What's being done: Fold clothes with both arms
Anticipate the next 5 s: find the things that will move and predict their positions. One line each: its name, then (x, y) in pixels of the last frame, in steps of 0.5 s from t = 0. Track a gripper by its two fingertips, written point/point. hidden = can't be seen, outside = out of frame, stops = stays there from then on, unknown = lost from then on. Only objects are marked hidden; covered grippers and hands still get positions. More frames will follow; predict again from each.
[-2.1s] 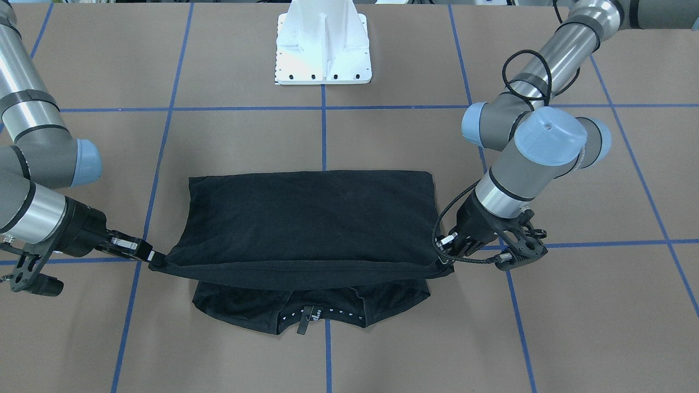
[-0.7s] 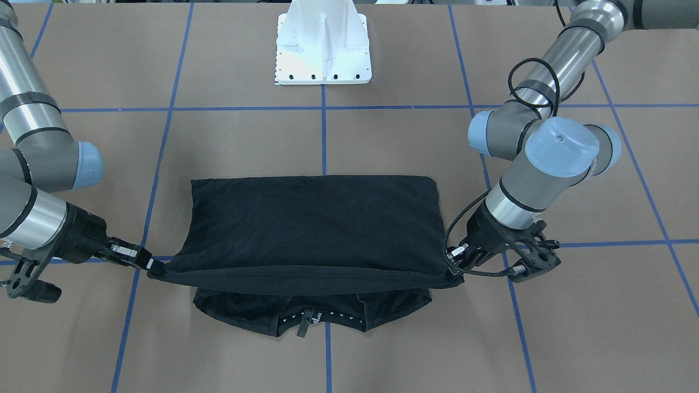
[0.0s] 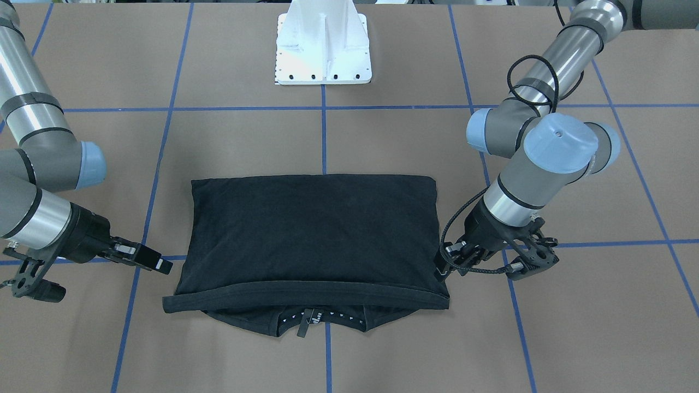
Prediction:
black garment: (312, 250) (312, 250) (312, 250) (312, 250) (312, 250) (312, 250) (313, 244) (313, 234) (316, 221) (322, 204) (328, 187)
robot's left gripper: (456, 274)/(440, 279) (470, 268)/(435, 278) (474, 268)/(438, 276) (472, 264)/(436, 271) (471, 263)/(435, 270) (472, 263)/(436, 271) (472, 263)/(436, 271) (476, 265)/(440, 273) (483, 268)/(447, 276) stops
robot's right gripper: (171, 269)/(158, 266) (171, 263)/(142, 257) (196, 215)/(168, 214) (219, 188)/(191, 188) (222, 187)/(193, 187) (223, 190)/(196, 189) (216, 193)/(205, 192) (217, 176)/(216, 176) (242, 115)/(241, 115) (297, 70)/(296, 70) (312, 57)/(307, 57)

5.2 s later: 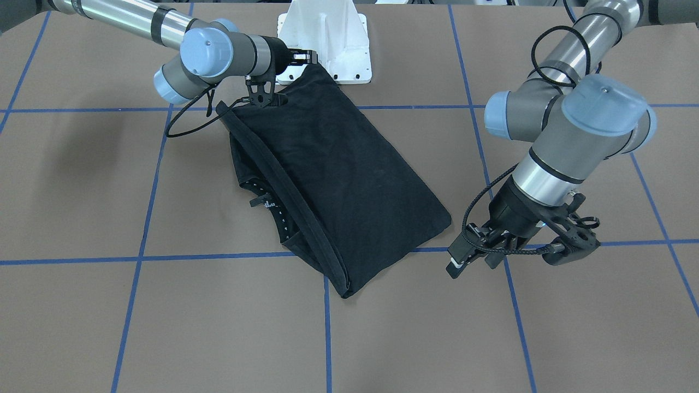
black garment: (331, 179) (331, 179) (331, 179) (331, 179) (331, 179) (331, 179) (331, 180) (333, 183) (336, 206) (339, 222) (342, 231)
robot's left gripper: (487, 266)/(452, 274) (472, 231)/(439, 236) (447, 211)/(415, 213) (456, 210)/(425, 215) (453, 212)/(422, 217) (448, 215)/(423, 220) (436, 217)/(429, 218) (437, 224)/(435, 224) (429, 272)/(428, 273) (414, 308)/(412, 309) (410, 327)/(406, 329)
robot's right gripper: (316, 58)/(303, 58) (301, 97)/(271, 97) (264, 151)/(236, 150) (254, 168)/(227, 167) (253, 169)/(227, 168) (254, 168)/(227, 167) (254, 167)/(227, 166) (252, 168)/(226, 167) (247, 171)/(221, 169) (240, 175)/(215, 172) (234, 175)/(208, 174)

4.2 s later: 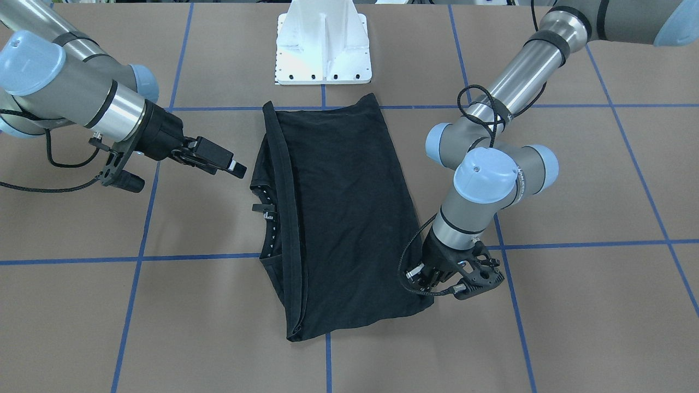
black garment: (337, 218) (340, 227) (343, 235) (344, 237) (344, 237) (344, 237) (344, 237) (344, 237) (344, 237) (339, 240) (334, 243)
robot's left gripper: (422, 293)/(420, 293) (407, 321)/(406, 321) (427, 335)/(410, 339) (468, 303)/(428, 310) (509, 243)/(470, 246) (533, 215)/(494, 215) stops
robot's right gripper: (244, 173)/(218, 170) (236, 177)/(211, 174) (234, 174)/(208, 174) (253, 172)/(225, 175) (273, 162)/(238, 170) (298, 131)/(260, 137) (308, 127)/(274, 133) (303, 136)/(269, 143) (298, 140)/(265, 147) (295, 144)/(263, 150) (274, 153)/(255, 157)

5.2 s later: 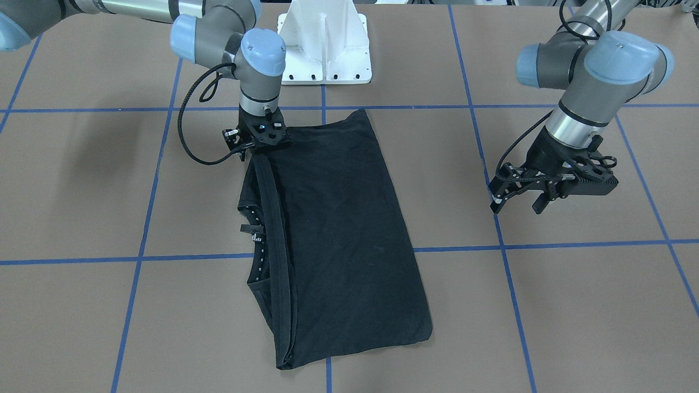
black garment: (331, 245) (329, 244) (327, 243) (325, 242) (325, 242) (325, 242) (325, 242) (325, 242) (325, 242) (317, 239) (309, 235)
robot's right gripper: (263, 154)/(243, 159) (257, 156)/(233, 161) (240, 164)/(216, 169) (232, 168)/(206, 174) (254, 152)/(231, 159) (260, 142)/(241, 149) (260, 141)/(244, 147) (250, 149)/(243, 151) (241, 154)/(241, 154) (226, 155)/(226, 155) (209, 147)/(209, 147)

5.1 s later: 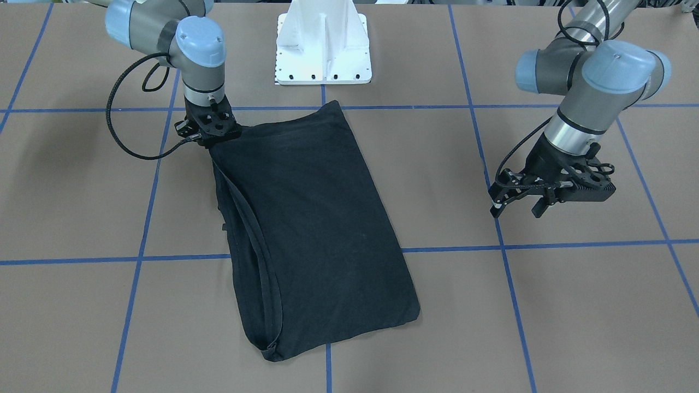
robot's left gripper: (533, 216)/(494, 216) (531, 216)/(493, 215) (529, 210)/(489, 207) (524, 198)/(484, 192) (521, 192)/(480, 185) (519, 191)/(478, 183) (517, 189)/(476, 181) (515, 186)/(474, 177) stops
robot's right gripper: (208, 146)/(208, 146) (233, 142)/(212, 148) (262, 148)/(225, 160) (261, 181)/(226, 196) (254, 193)/(219, 208) (254, 189)/(219, 204) (246, 186)/(211, 201) (243, 183)/(209, 197) (232, 189)/(197, 205) (201, 204)/(163, 221) (204, 207)/(165, 226)

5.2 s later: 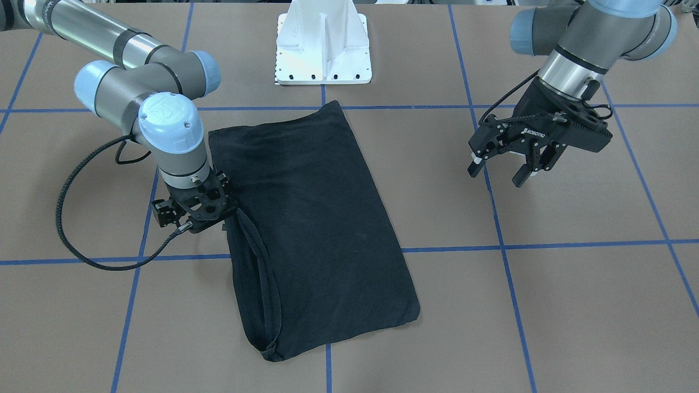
robot's right gripper: (219, 205)/(181, 225) (245, 205)/(209, 226) (251, 209)/(216, 229) (249, 211)/(215, 230) (232, 225)/(196, 244) (201, 244)/(160, 266) (243, 247)/(202, 269) (266, 257)/(227, 278) (274, 259)/(237, 279) (270, 260)/(233, 279) (255, 270)/(217, 289)

